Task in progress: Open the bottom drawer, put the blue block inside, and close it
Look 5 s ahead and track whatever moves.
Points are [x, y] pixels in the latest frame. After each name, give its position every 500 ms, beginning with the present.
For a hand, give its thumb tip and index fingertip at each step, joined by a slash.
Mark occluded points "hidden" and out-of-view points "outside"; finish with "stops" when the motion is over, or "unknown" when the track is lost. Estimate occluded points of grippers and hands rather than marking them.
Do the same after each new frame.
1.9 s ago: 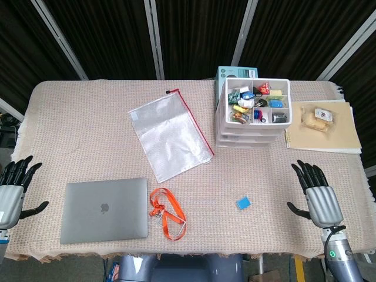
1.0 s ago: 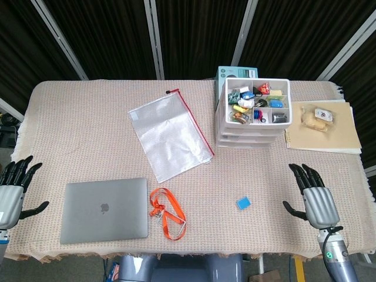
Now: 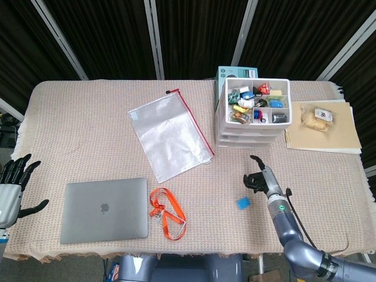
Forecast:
right hand: [245, 175]/[251, 156] [230, 167]/[234, 155] [230, 162]/[236, 151] [231, 157]/[237, 149] [233, 151]/[234, 144] [236, 152]/[242, 145] [235, 151]/[240, 145] [234, 151]/[235, 146] [235, 149]/[236, 145] [236, 149]/[235, 145] [235, 151]/[233, 148]

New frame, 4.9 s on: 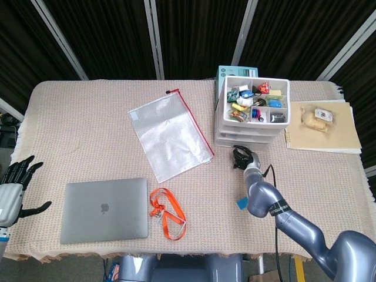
clear plastic drawer: [242, 135] [241, 139] [241, 140] [241, 140] [241, 140] [241, 143] [239, 149] [239, 158] stops
right hand: [236, 149]/[234, 146] [232, 159]/[230, 155] [230, 163]/[230, 156] [240, 162]/[243, 151] [250, 160]/[254, 149] [252, 161]/[253, 155] [251, 166]/[250, 161] [253, 174]/[251, 169] [237, 190]/[247, 169] [237, 207]/[244, 182] [241, 209]/[246, 190]

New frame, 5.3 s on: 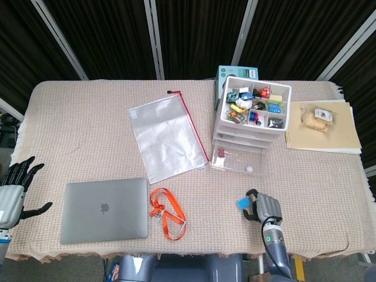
blue block: [243, 203] [243, 203] [241, 203] [240, 203] [240, 203] [239, 199] [243, 184] [252, 163] [248, 161] [242, 156] [242, 156]
right hand: [244, 210]/[247, 194] [244, 210]/[246, 196] [241, 211]/[243, 196] [237, 213]/[239, 195] [237, 211]/[239, 195] [237, 205]/[239, 191] [241, 191]/[243, 176] [248, 170]/[254, 154] [248, 169]/[255, 151] [244, 177]/[249, 160] [243, 183]/[238, 172]

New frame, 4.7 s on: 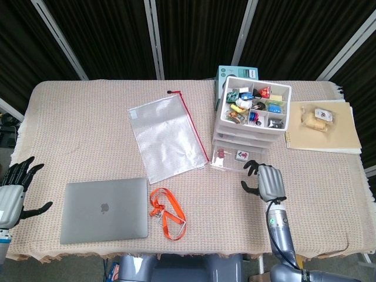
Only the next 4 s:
blue block: [242, 156] [242, 156] [242, 156] [242, 155] [243, 150] [243, 147] hidden hidden hidden
clear plastic drawer: [239, 158] [239, 158] [239, 158] [239, 156] [239, 152] [240, 144] [241, 137] stops
right hand: [242, 182]/[244, 167] [243, 184]/[233, 175] [234, 182]/[226, 181] [237, 179]/[229, 178] [242, 175]/[235, 175] [249, 168]/[243, 168] [255, 163]/[249, 162] [260, 166]/[253, 162] [266, 170]/[258, 161]

